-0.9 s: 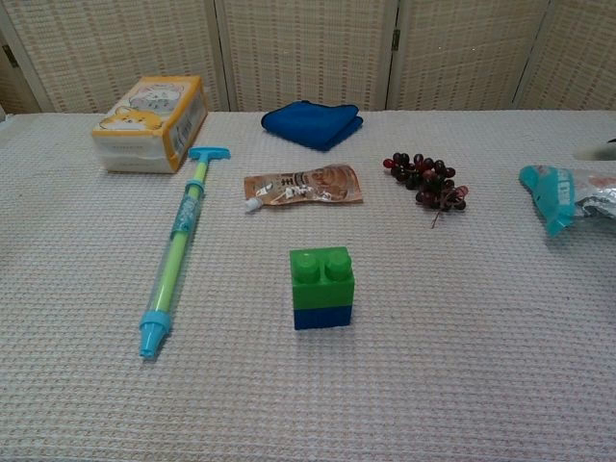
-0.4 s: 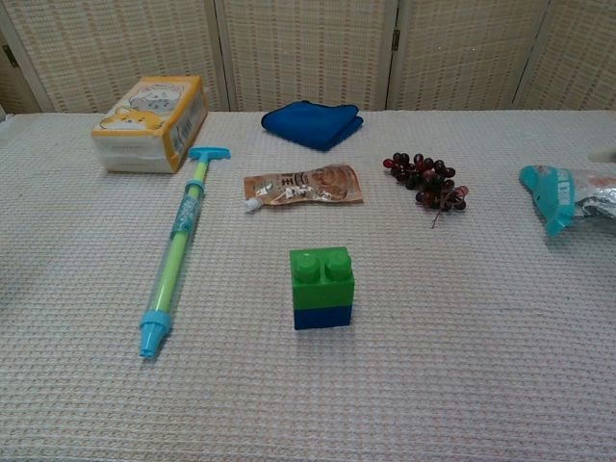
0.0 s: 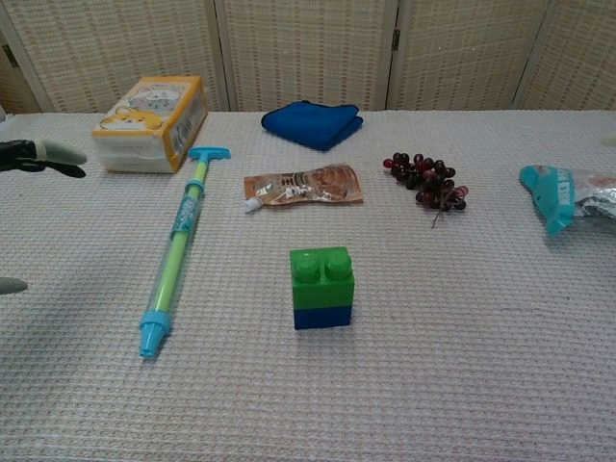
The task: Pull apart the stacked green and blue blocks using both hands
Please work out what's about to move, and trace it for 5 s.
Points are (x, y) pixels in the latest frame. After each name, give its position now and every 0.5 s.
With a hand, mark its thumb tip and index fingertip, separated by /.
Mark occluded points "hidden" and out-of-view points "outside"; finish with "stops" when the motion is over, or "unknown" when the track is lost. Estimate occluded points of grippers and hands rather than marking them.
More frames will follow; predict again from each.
green toy block: (321, 277) (321, 277) (321, 277) (321, 277) (321, 276) (311, 273) (303, 262) (298, 247) (287, 206) (283, 173) (281, 176)
blue toy block: (321, 298) (321, 298) (321, 298) (321, 298) (321, 297) (314, 294) (310, 282) (307, 270) (299, 231) (295, 201) (295, 204)
left robot hand: (26, 286)/(86, 159) (174, 302)/(227, 180) (281, 295)/(312, 168) (312, 300)/(331, 181) (317, 299)/(330, 195) (307, 295)/(318, 203) (298, 285)/(304, 223) (293, 272)/(298, 215) (283, 230)/(284, 176) (279, 197)/(278, 143) (277, 200)/(277, 144)
right robot hand: (614, 217)/(602, 142) outside outside outside outside outside outside (614, 210)/(585, 138) (524, 224)/(484, 156) (396, 232)/(360, 184) (357, 224)/(318, 173)

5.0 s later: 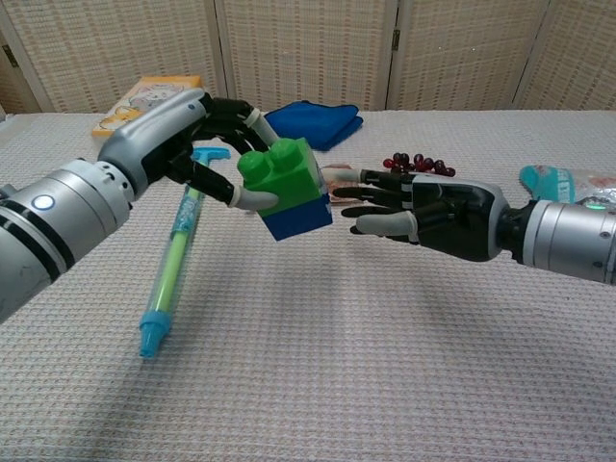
green toy block: (281, 176) (287, 180) (290, 181) (293, 175) (312, 158) (287, 142) (221, 199) (212, 241) (218, 269) (219, 274) (219, 274)
blue toy block: (295, 204) (300, 209) (299, 211) (301, 203) (309, 203) (330, 204) (411, 211) (458, 250) (420, 249) (383, 250) (378, 250)
left robot hand: (277, 200)/(277, 144) (285, 204)/(285, 149) (287, 203)/(288, 150) (285, 195)/(287, 143) (303, 173)/(297, 122) (278, 158)/(273, 109) (212, 213)/(211, 168) (204, 254)/(204, 212) (211, 270)/(213, 188) (169, 245)/(194, 141) outside
right robot hand: (357, 224)/(318, 173) (329, 222)/(306, 176) (314, 213)/(299, 173) (313, 206)/(299, 168) (318, 208)/(309, 171) (339, 213)/(329, 170) (425, 224)/(412, 170) (470, 263)/(451, 207) (479, 257)/(432, 194) (519, 223)/(450, 144) outside

